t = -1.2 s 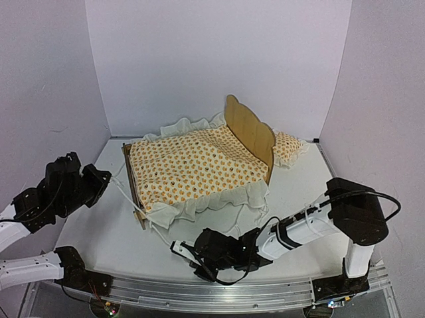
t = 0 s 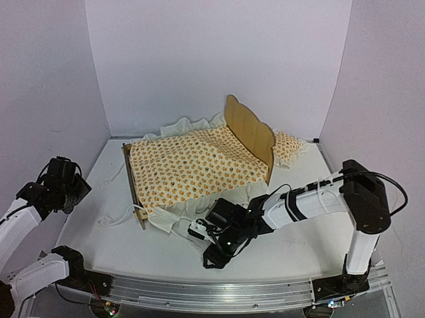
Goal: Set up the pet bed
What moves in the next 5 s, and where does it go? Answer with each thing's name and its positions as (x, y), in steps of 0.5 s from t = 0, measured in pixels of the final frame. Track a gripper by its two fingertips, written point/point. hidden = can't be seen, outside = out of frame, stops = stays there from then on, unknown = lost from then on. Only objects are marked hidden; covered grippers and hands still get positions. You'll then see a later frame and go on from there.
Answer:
small ruffled orange-patterned pillow: (284, 147) (284, 147) (284, 147) (284, 147) (282, 148) (282, 147) (283, 148) (299, 166) (280, 235) (271, 258) (266, 255)
robot's left gripper: (73, 199)/(85, 185) (123, 198)/(139, 190) (154, 222)/(172, 220) (151, 219)/(156, 218) (142, 227)/(143, 227) (138, 226)/(155, 226) (136, 195)/(154, 196) (152, 162)/(171, 165) (157, 162)/(173, 168) (148, 160)/(165, 166) (150, 162)/(167, 168)
robot's right gripper: (206, 265)/(215, 253) (248, 223)/(267, 204) (260, 227)/(279, 207) (297, 180)/(322, 178) (289, 150)/(309, 157) (291, 151)/(304, 163) (293, 155)/(293, 156) (316, 143)/(317, 144) (319, 196)/(336, 199) (286, 250)/(302, 230) (275, 263)/(291, 241)

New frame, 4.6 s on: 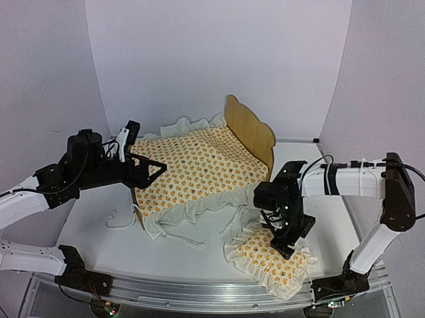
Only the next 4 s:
small ruffled orange-patterned pillow: (271, 258) (264, 254) (267, 253) (245, 201) (216, 150) (224, 143) (230, 142) stops
robot's left gripper: (149, 161)/(166, 167) (151, 163)/(167, 168) (152, 164)/(169, 169) (147, 161)/(165, 165) (141, 161)/(157, 161) (145, 169)/(161, 168) (148, 172)/(164, 171) (149, 173)/(164, 172) (139, 166)/(157, 165)
robot's right gripper: (286, 258)/(303, 237) (272, 258)/(290, 237) (274, 258)/(279, 253) (264, 207)/(264, 206) (217, 140)/(217, 139) (237, 146)/(238, 145) (237, 143)/(240, 142) (229, 144)/(241, 139) (245, 132)/(270, 122)

